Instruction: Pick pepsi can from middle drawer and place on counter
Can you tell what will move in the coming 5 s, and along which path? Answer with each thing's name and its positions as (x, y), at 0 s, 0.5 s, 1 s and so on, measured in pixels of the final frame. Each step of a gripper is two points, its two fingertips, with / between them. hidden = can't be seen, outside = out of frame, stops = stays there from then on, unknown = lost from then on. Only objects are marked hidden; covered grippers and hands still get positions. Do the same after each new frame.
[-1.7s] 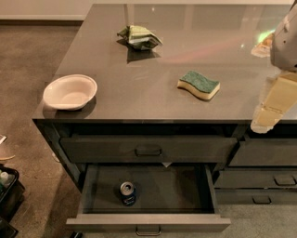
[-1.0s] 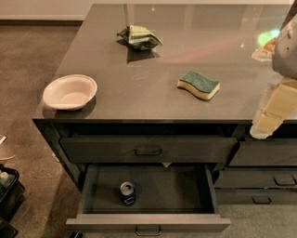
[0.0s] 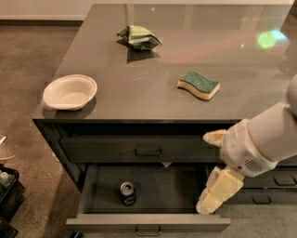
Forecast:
robot gripper: (201, 211)/(204, 138) (196, 216)/(204, 144) (178, 226)/(191, 158) (167, 216)/(184, 156) (156, 223)/(175, 166) (141, 235)/(160, 181) (135, 236)/(154, 185) (134, 235)/(154, 183) (127, 225)/(146, 174) (126, 223)/(146, 173) (127, 212)/(147, 166)

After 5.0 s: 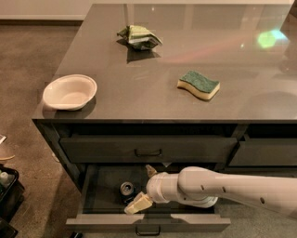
blue pepsi can: (128, 194) (128, 194) (128, 194) (128, 194) (128, 194) (128, 194) (127, 195) (126, 196) (126, 197) (132, 184) (138, 180)
robot gripper: (127, 212)/(147, 166) (123, 212)/(143, 167) (118, 213)/(139, 168) (115, 213)/(135, 169) (114, 213)/(135, 170) (116, 203)/(129, 177) (117, 199)/(126, 180) (117, 200)/(125, 182) (116, 201)/(124, 183) (123, 188)/(130, 170) (130, 184)/(137, 165)

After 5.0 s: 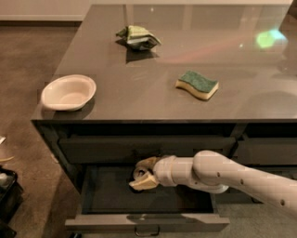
blue pepsi can: (138, 180) (149, 183) (153, 184) (157, 178) (161, 164) (166, 151) (170, 145) (174, 137) (181, 119) (168, 98) (155, 77)
robot gripper: (130, 184)/(137, 165) (142, 186)/(149, 167) (146, 187)/(153, 168) (149, 184)/(156, 162) (150, 173)/(157, 148) (155, 160)/(164, 135) (158, 154)/(167, 128) (161, 148)/(170, 119) (166, 135)/(174, 100) (155, 113)/(162, 78) (144, 91)/(150, 57)

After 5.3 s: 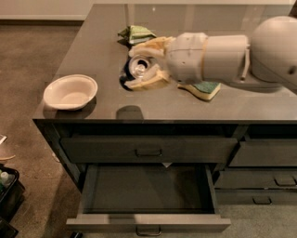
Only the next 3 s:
blue pepsi can: (135, 72) (123, 74) (119, 76) (121, 76) (121, 73) (120, 74) (118, 89)
robot gripper: (126, 84)/(130, 53) (114, 84)/(117, 55) (110, 84)/(113, 58) (111, 84)/(114, 58) (111, 81)/(115, 54) (111, 83)/(118, 45) (115, 99)/(126, 29)

